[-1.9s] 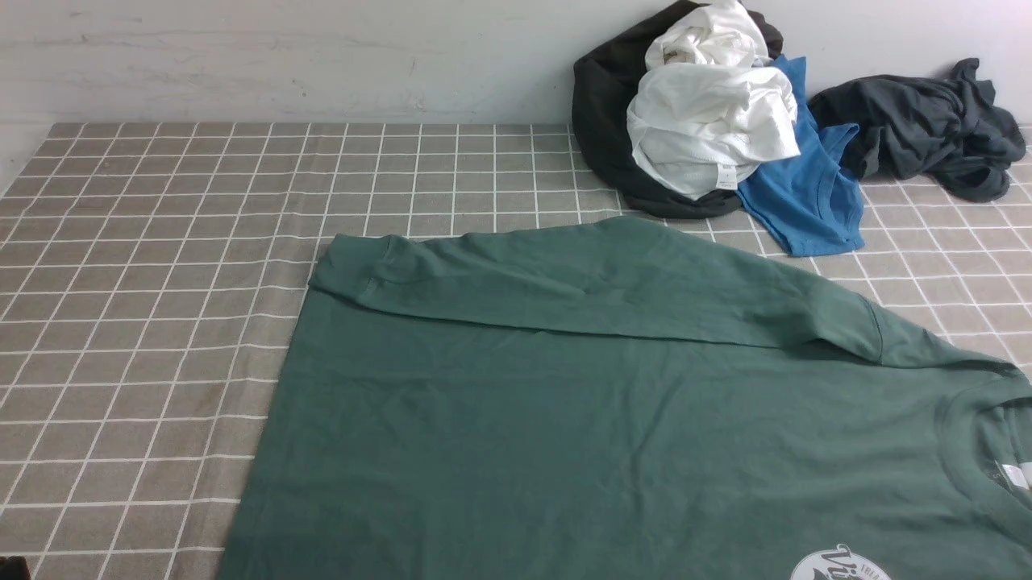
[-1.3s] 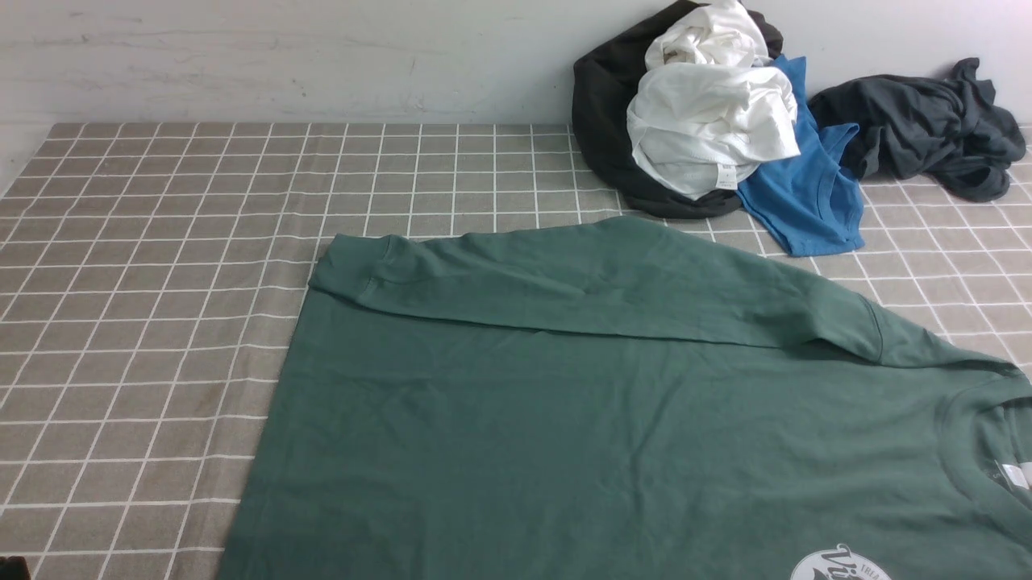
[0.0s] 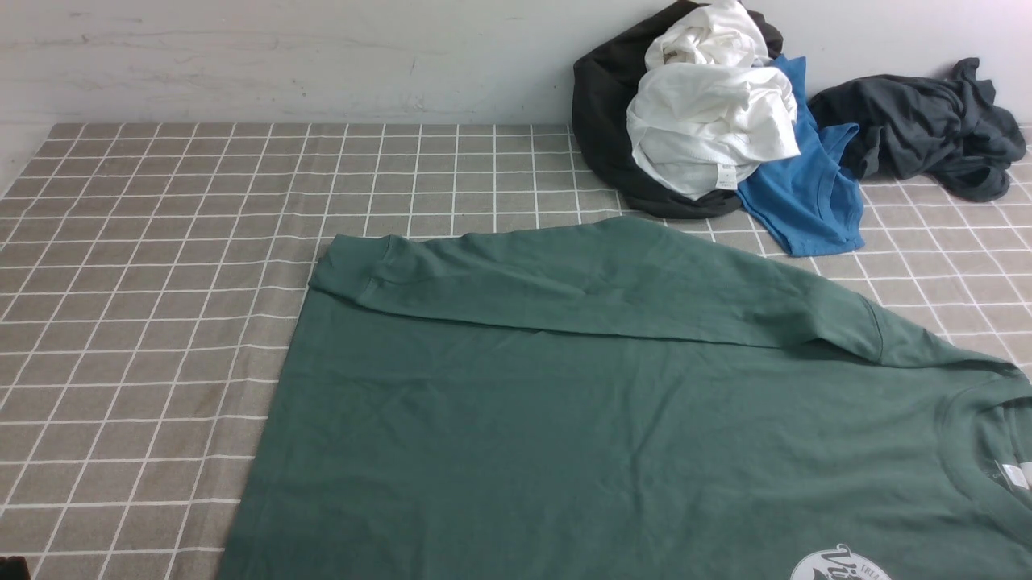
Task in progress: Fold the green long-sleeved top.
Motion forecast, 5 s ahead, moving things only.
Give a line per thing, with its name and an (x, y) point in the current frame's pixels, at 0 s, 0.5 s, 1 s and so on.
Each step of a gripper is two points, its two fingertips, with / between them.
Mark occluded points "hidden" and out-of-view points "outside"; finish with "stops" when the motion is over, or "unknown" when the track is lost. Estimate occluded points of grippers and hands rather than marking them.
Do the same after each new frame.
robot's left gripper: outside (23, 578)/(23, 578) (99, 554)/(99, 554) (60, 494)/(60, 494) (27, 544)/(27, 544) outside outside outside (312, 570)/(314, 574) (345, 368)/(348, 371) (346, 387)/(350, 392)
robot's right gripper: outside outside outside outside (974, 396)/(974, 396) outside (856, 563)/(856, 563) (855, 562)/(855, 562) (861, 559)/(861, 559) (886, 545)/(886, 545) (886, 540)/(886, 540)

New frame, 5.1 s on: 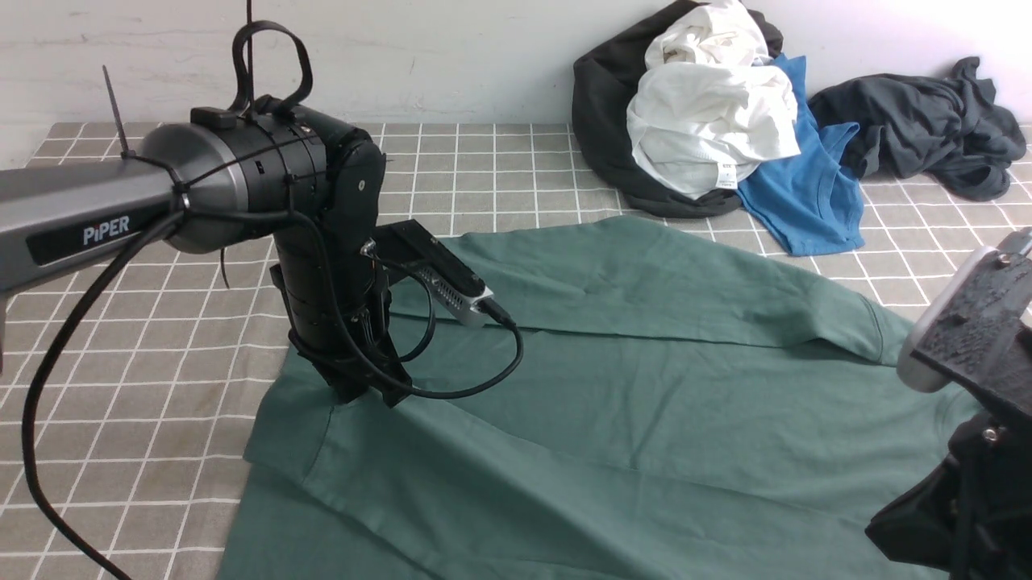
robot's left gripper: (346, 387)/(353, 394) (314, 300)/(356, 321) (330, 270)/(371, 281) (359, 291)/(380, 295) (369, 268)/(370, 268) (329, 294)/(331, 294) (312, 542)/(314, 542) (235, 564)/outside outside outside outside
robot's right gripper: (885, 539)/(885, 539) (899, 535)/(899, 535) (900, 489)/(900, 489) (861, 469)/(861, 469) (860, 467)/(860, 467) (866, 443)/(866, 443) (858, 446)/(858, 446) (870, 543)/(870, 543) (881, 578)/(881, 578) stops

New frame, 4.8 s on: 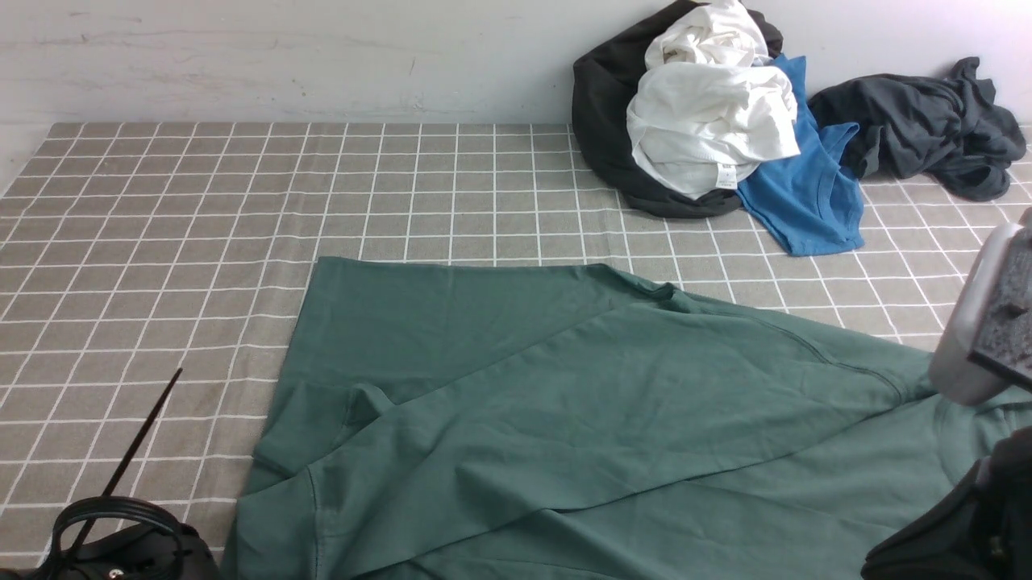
green long-sleeved top: (613, 437) (613, 437) (613, 437) (613, 437) (613, 437) (605, 433) (593, 413) (593, 377) (595, 356) (601, 357) (605, 358)
robot's left gripper: outside outside outside outside outside outside (240, 345)/(242, 348) (278, 222)/(280, 224) (316, 237)/(319, 240) (264, 236)/(302, 260) (311, 294)/(320, 299)
robot's right gripper: (882, 578)/(882, 578) outside outside outside outside outside (915, 385)/(916, 382) (854, 280)/(855, 278) (790, 292)/(791, 290) (775, 258)/(803, 240) (651, 309)/(676, 297)

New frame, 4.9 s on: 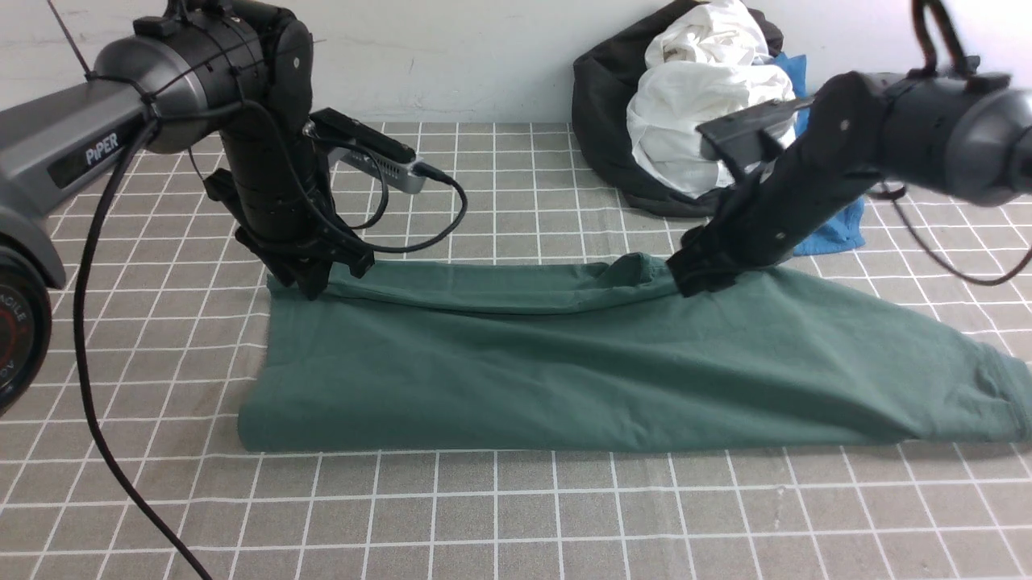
green long-sleeved top: (605, 358) (605, 358) (605, 358) (605, 358) (605, 358) (610, 357) (637, 354) (662, 342) (685, 298) (553, 356) (553, 358)
robot's left gripper: (294, 279)/(313, 290) (322, 306)/(322, 306) (297, 292)/(297, 292) (291, 420)/(291, 420) (236, 463)/(236, 463) (240, 463)/(240, 463) (240, 463)/(240, 463) (244, 456)/(244, 456) (182, 263)/(182, 263) (126, 212)/(126, 212) (127, 218)/(127, 218)
robot's right gripper: (688, 286)/(720, 271) (639, 280)/(647, 278) (698, 218)/(707, 216) (875, 242)/(884, 239) (970, 368)/(981, 367) (986, 384)/outside (971, 396)/(991, 396) outside (907, 39)/(917, 37) (443, 234)/(450, 230) (385, 254)/(431, 235)

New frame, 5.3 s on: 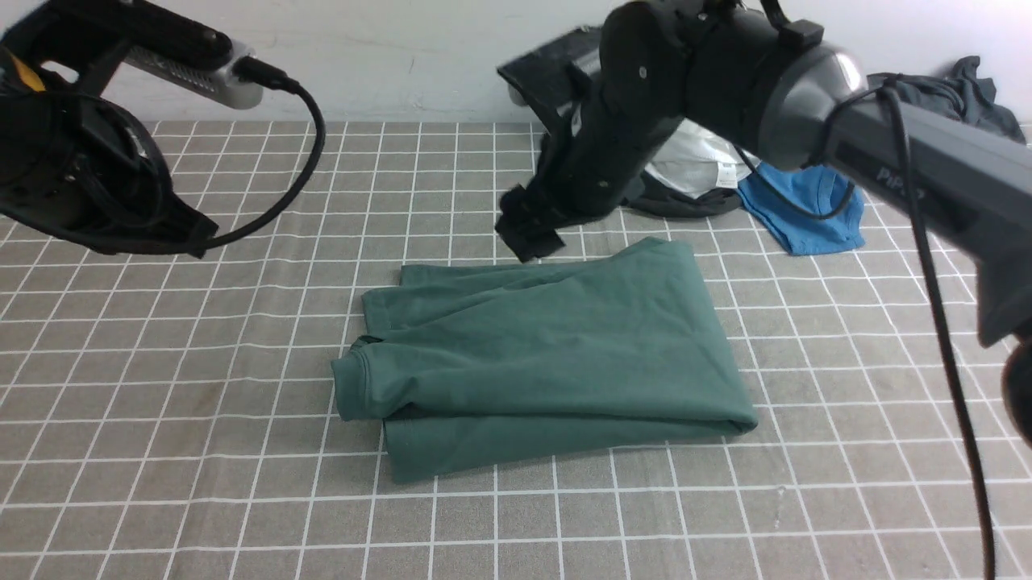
robot's left gripper: (157, 231)/(158, 231) (398, 401)/(399, 401) (382, 421)/(382, 421) (293, 282)/(293, 282) (40, 469)/(40, 470) outside stops
robot's right gripper: (517, 249)/(567, 216) (671, 291)/(702, 277) (655, 309)/(659, 308) (692, 93)/(695, 92) (820, 74)/(824, 72) (990, 173)/(995, 171) outside outside outside outside outside

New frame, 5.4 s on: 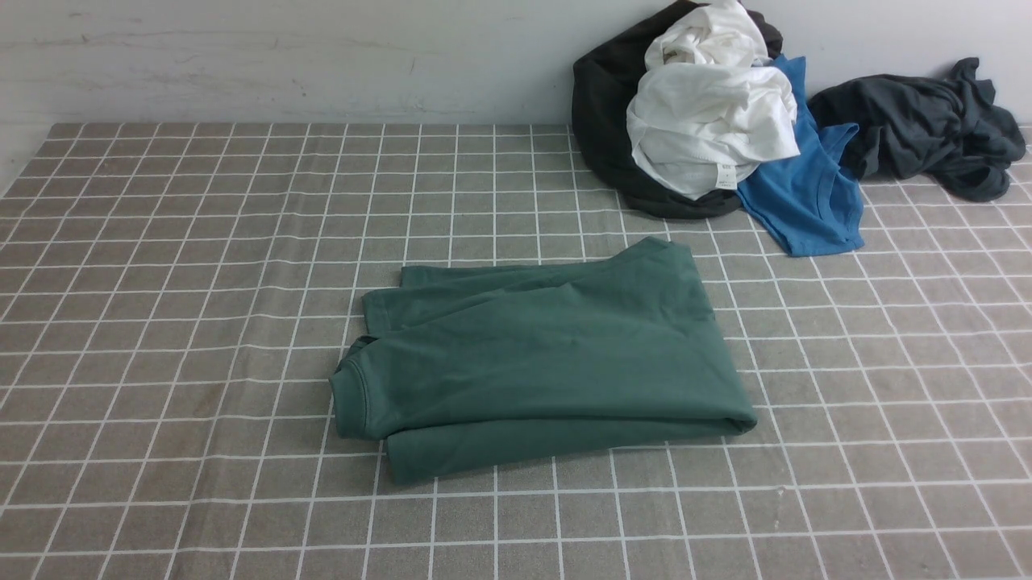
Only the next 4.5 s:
robot's left gripper: outside outside outside outside (4, 479)/(4, 479) outside stops

